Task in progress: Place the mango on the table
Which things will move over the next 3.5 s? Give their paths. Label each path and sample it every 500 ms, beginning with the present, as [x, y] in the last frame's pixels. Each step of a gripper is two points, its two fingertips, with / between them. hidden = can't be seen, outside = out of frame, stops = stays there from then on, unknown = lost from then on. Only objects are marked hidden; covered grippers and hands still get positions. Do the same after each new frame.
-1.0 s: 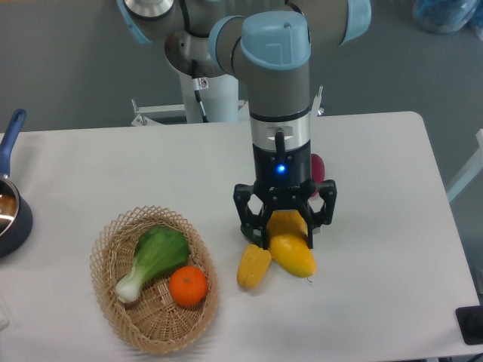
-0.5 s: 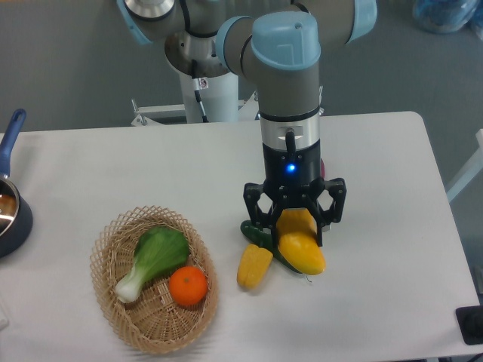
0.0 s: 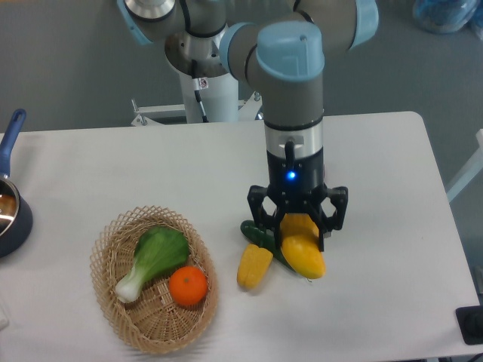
yellow mango: [302, 245] [325, 288] [321, 308] [311, 320] [303, 321] [296, 322] [294, 324] [291, 328]
gripper: [312, 247]/[287, 246] [336, 289]/[314, 286] [332, 310]/[312, 308] [318, 318]/[298, 317] [310, 319]/[291, 317] [303, 319]/[284, 318] [306, 320]/[277, 317] [321, 323]/[276, 319]

